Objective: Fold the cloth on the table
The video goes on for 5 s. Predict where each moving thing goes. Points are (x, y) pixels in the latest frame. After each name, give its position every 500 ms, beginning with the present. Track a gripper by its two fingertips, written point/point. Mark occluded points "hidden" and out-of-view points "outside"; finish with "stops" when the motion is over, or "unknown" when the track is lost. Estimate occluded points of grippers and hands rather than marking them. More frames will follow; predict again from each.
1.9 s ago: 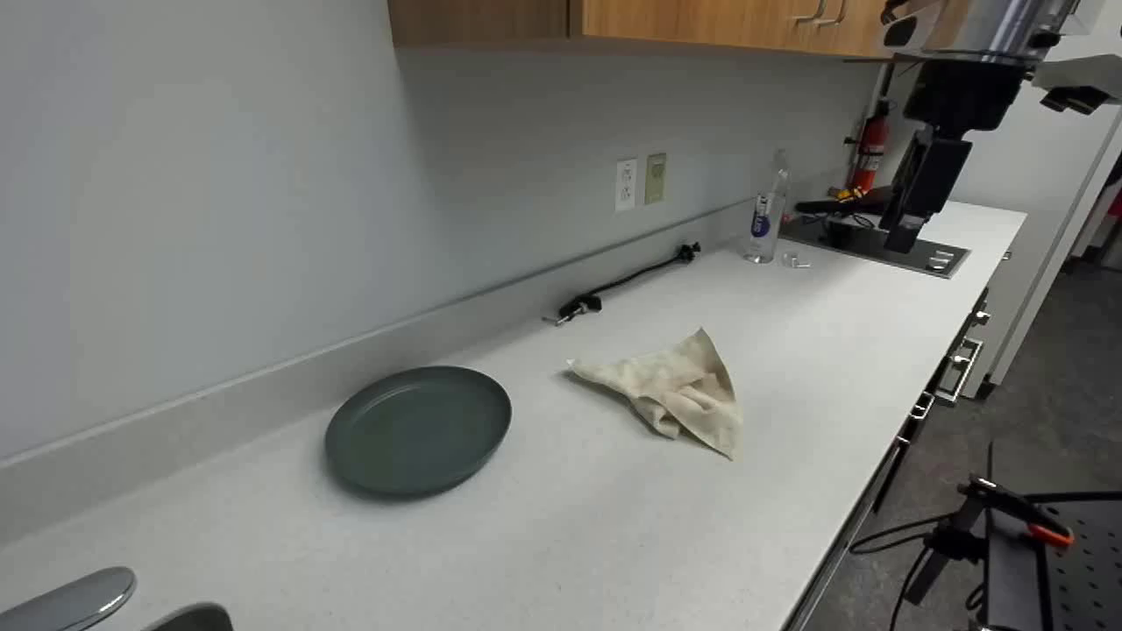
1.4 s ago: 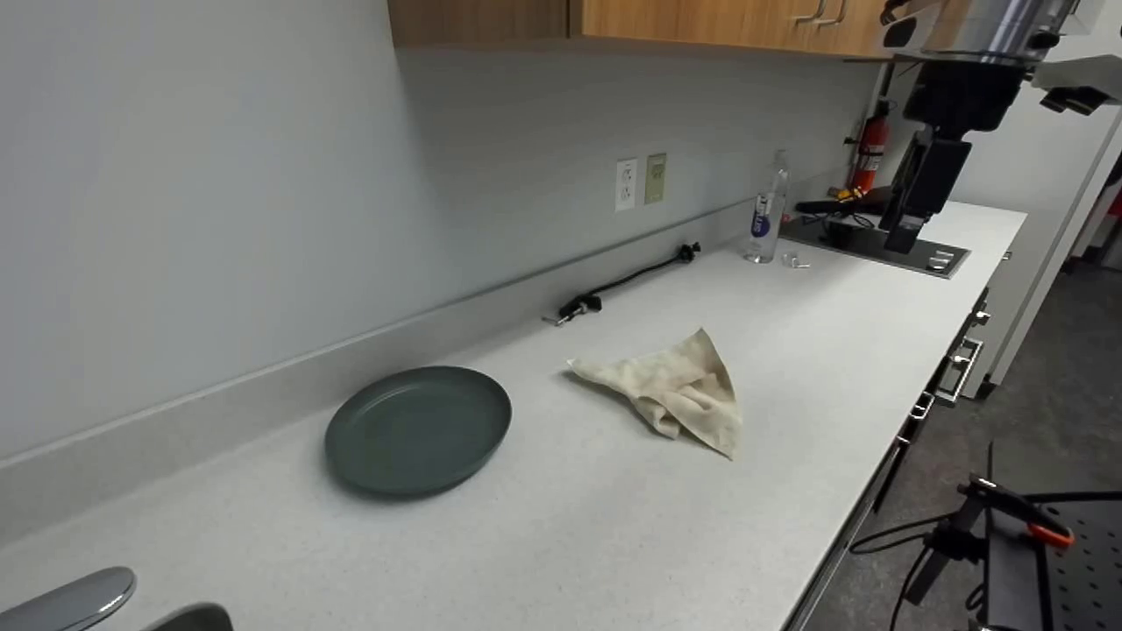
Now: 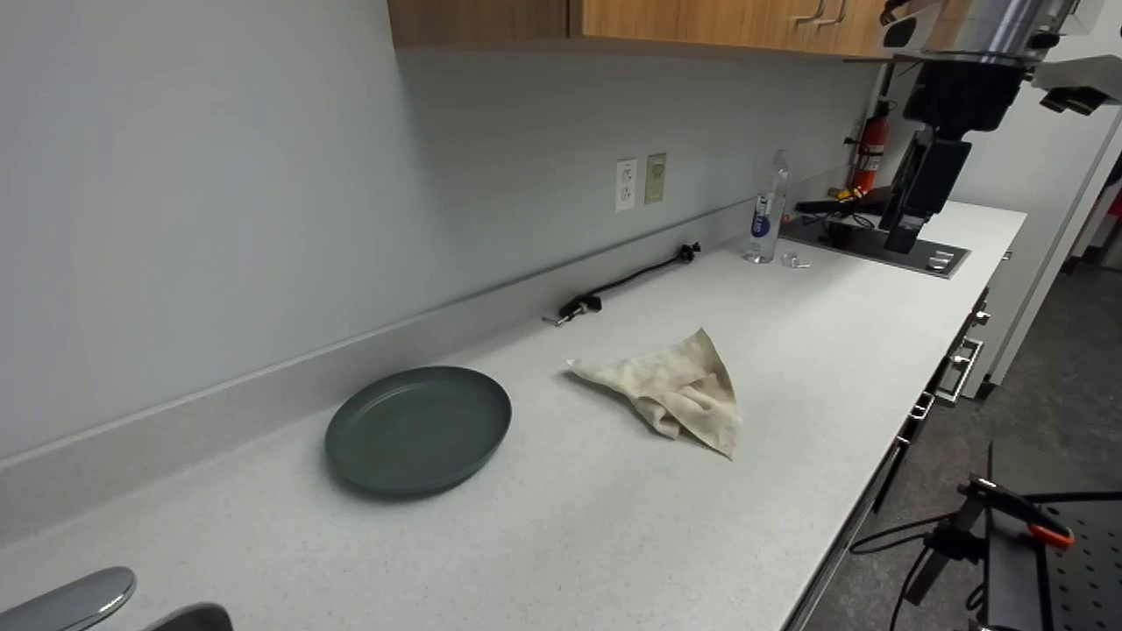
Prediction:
gripper: (889, 228)/(895, 248) (889, 228)/(895, 248) (889, 228)/(895, 248) (889, 228)/(895, 248) (889, 228)/(895, 248) (887, 232)/(893, 252) (860, 248)/(864, 271) (817, 278)/(809, 301) (800, 320)/(787, 344) (768, 339)/(749, 361) (753, 341)/(734, 363)

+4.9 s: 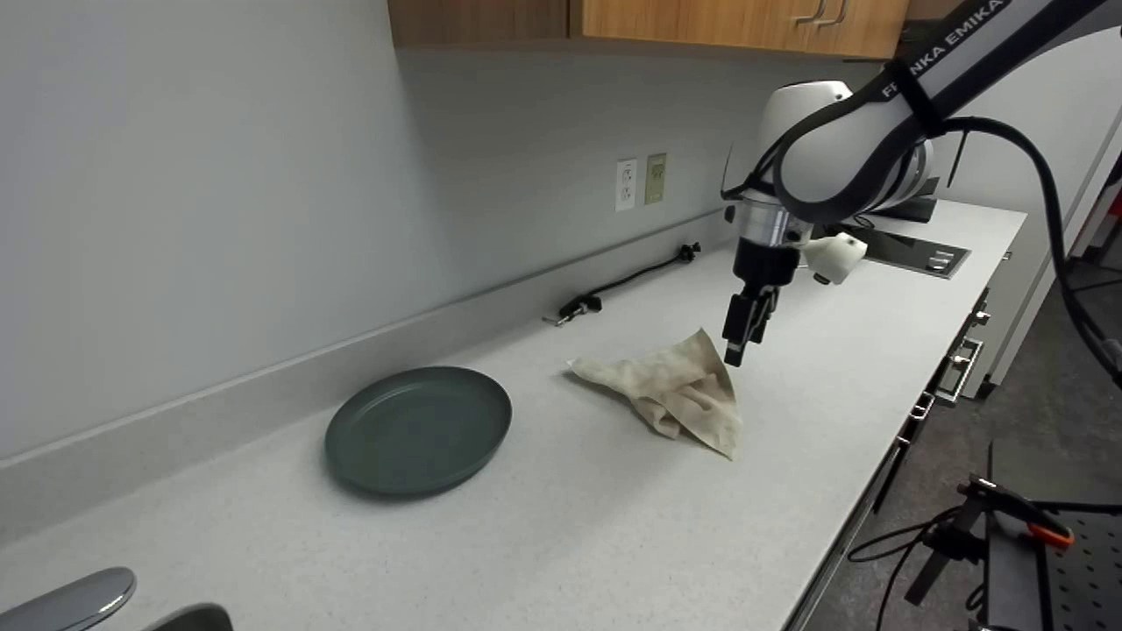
beige cloth: (675, 389) (675, 389) (675, 389) (675, 389) (675, 389) (675, 389) (675, 389) (674, 388) (670, 384) (658, 387) (651, 393)
gripper: (753, 341)/(734, 363) (752, 339)/(732, 360) (759, 322)/(737, 338) (741, 326)/(718, 339) (721, 335)/(698, 347) (707, 341)/(685, 351) (694, 347)/(685, 351) (690, 340)/(690, 341) (671, 331)/(671, 331) (649, 347)/(649, 347) (629, 342)/(629, 343)

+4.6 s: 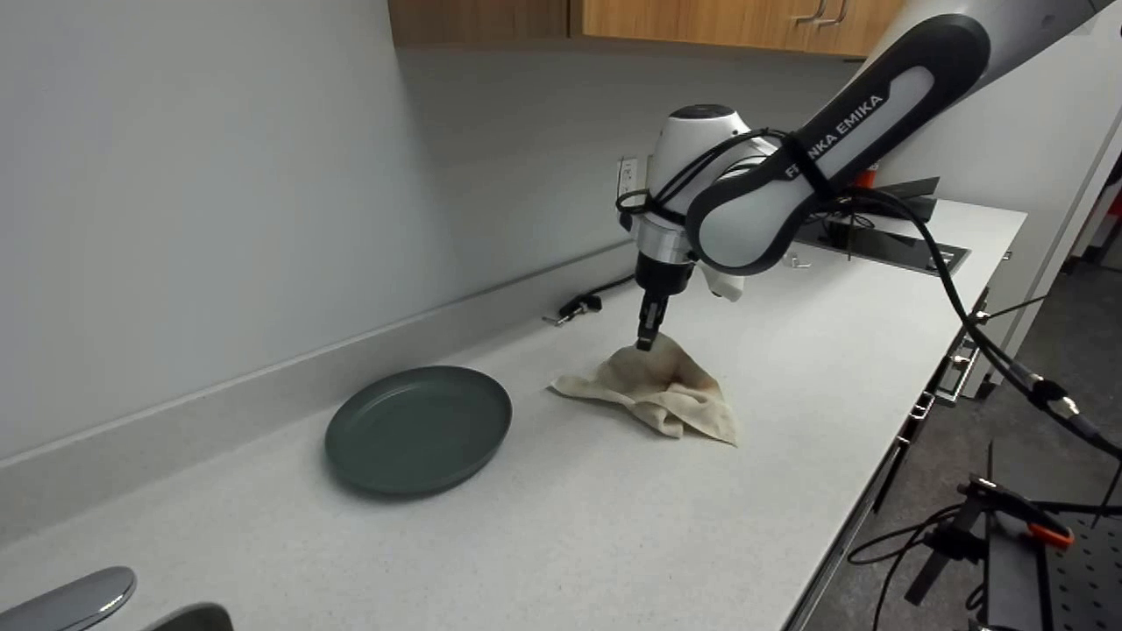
beige cloth: (656, 387) (649, 394) (643, 401) stops
gripper: (644, 346)/(644, 347) (628, 341)/(628, 342) (639, 376)/(639, 377) (664, 417)/(664, 420) (672, 413)/(674, 443) (662, 385)/(662, 428) (637, 368)/(637, 413) (608, 373)/(608, 420) (580, 367)/(578, 413) (574, 379)/(570, 422) (574, 394)/(572, 411)

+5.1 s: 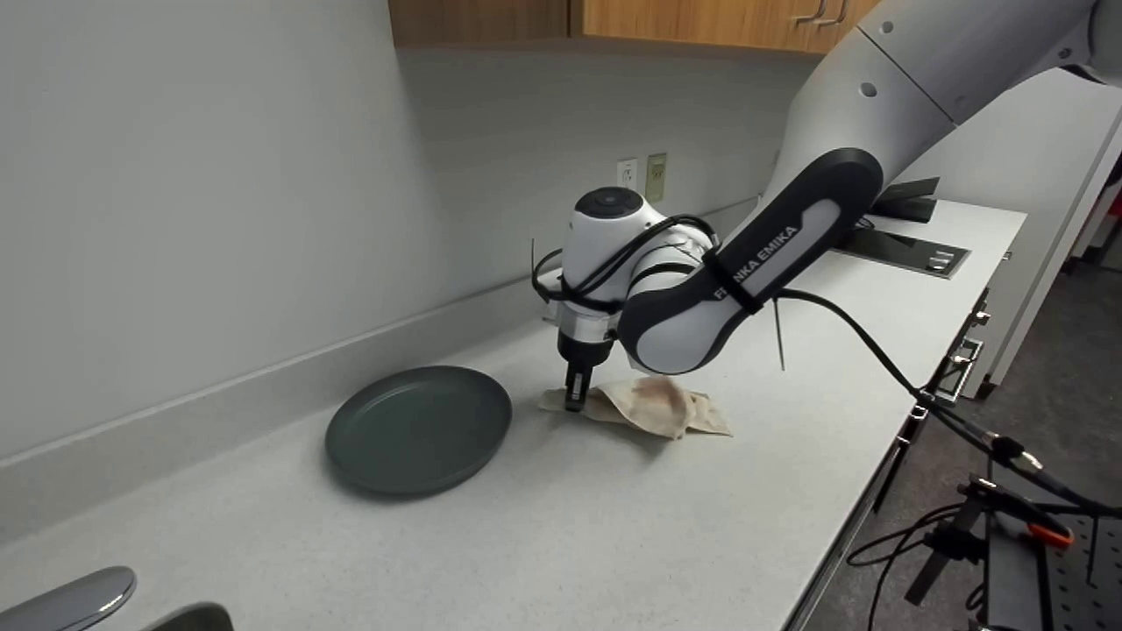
beige cloth: (642, 407) (636, 395) (629, 384) (646, 393) (664, 401) (669, 419) (661, 421) (671, 421) stops
gripper: (574, 394)/(572, 408) (568, 379)/(568, 381) (578, 340)/(577, 342) (634, 345)/(633, 346) (675, 375)/(674, 377) (687, 411)/(686, 413) (680, 403)/(675, 421) (682, 367)/(671, 407) (678, 344)/(667, 385) (685, 318)/(674, 359) (709, 301)/(699, 343)

